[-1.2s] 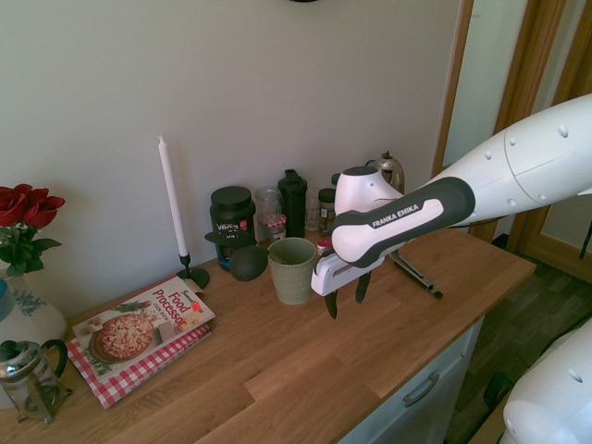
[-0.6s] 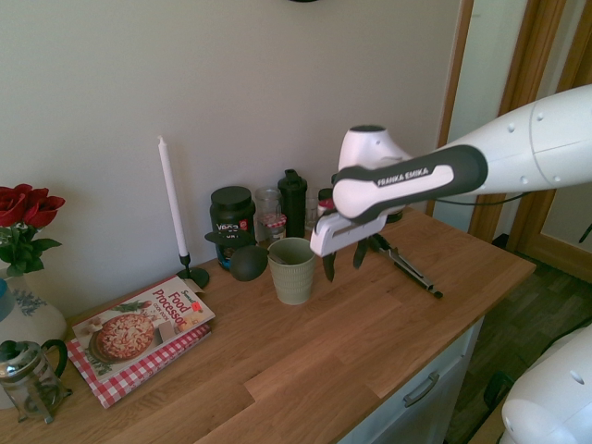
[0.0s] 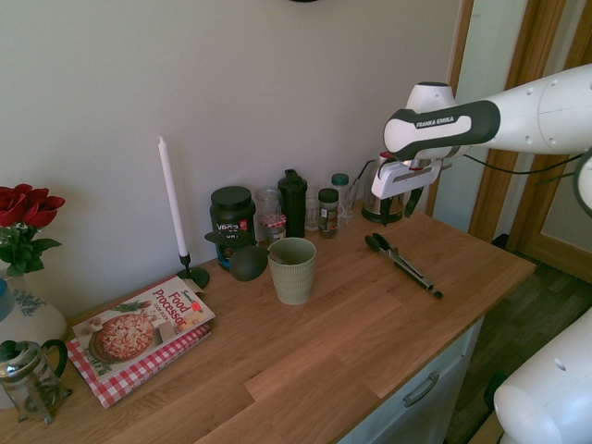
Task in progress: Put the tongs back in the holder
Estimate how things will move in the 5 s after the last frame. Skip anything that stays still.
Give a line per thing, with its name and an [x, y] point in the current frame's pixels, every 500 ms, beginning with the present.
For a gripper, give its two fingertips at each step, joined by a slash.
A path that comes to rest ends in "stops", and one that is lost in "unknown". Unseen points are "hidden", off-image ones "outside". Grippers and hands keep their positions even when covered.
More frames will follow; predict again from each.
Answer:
black and steel tongs: [401, 262] [401, 262] [401, 262] [401, 262] [401, 262] [402, 261] [404, 261] [405, 261] [403, 261] [399, 260] [390, 246]
robot gripper: [384, 227]/[407, 217] [381, 241]/[400, 231] [370, 243]/[389, 232] [361, 246]/[380, 236] [360, 252]/[379, 242] [364, 257]/[385, 246] [371, 261]/[391, 249] [378, 263]/[396, 251] [380, 262]/[392, 254] [383, 256]/[387, 252] [377, 237]/[381, 234]

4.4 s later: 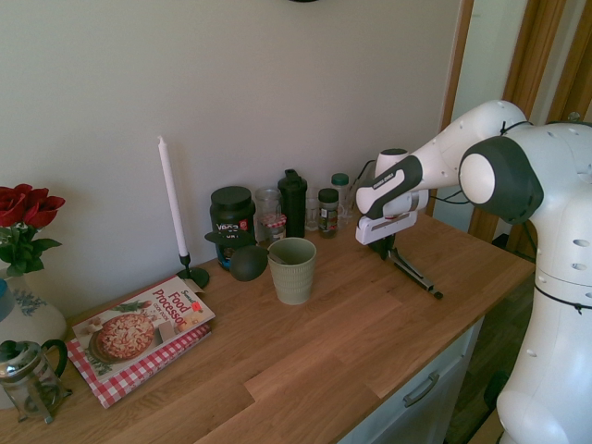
black and steel tongs: [401, 263] [392, 248] [382, 234] [367, 215] [340, 190] [320, 178] [301, 185] [293, 197] [292, 214] [292, 230] [289, 239]
robot gripper: [384, 260]/[388, 256] [378, 241]/[383, 237] [372, 222]/[377, 219] [360, 200]/[365, 198] [335, 176]/[341, 173] [315, 163]/[321, 160] [294, 166]/[300, 164] [285, 179]/[292, 176] [285, 197]/[292, 194] [286, 215]/[292, 212] [286, 226]/[293, 223]

